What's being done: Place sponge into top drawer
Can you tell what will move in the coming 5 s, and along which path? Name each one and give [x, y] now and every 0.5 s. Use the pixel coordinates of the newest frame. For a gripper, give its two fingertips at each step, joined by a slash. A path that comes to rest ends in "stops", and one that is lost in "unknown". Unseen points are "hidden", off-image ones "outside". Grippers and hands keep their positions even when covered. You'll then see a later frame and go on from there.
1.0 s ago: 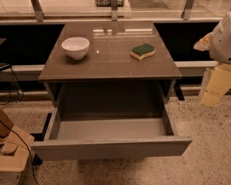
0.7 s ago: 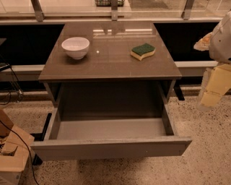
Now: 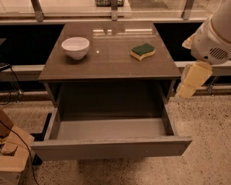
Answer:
green and yellow sponge: [143, 51] [143, 51] [143, 51] [143, 51] [143, 51] [143, 51] [143, 51] [143, 51] [143, 51] [142, 50] [141, 45]
robot gripper: [180, 99]/[183, 45] [168, 92]/[176, 43] [164, 89]/[176, 41] [154, 78]/[168, 39] [143, 67]/[160, 36] [143, 68]/[160, 38] [142, 70]/[157, 43] [138, 65]/[155, 41] [134, 61]/[152, 39] [132, 59]/[146, 43] [134, 55]/[138, 47]

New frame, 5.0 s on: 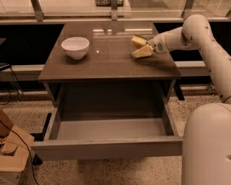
green and yellow sponge: [141, 45] [143, 36] [141, 35] [140, 40] [139, 47] [132, 54] [122, 71] [120, 87] [121, 96] [115, 101] [114, 107]
robot gripper: [134, 55]/[138, 47] [138, 44]/[139, 40] [135, 44]/[137, 40] [134, 50]/[135, 45] [133, 58]/[135, 53] [126, 64]/[128, 59] [117, 80]/[119, 76] [115, 95]/[117, 91] [115, 104]/[117, 100] [110, 108]/[112, 104] [109, 114]/[111, 110]

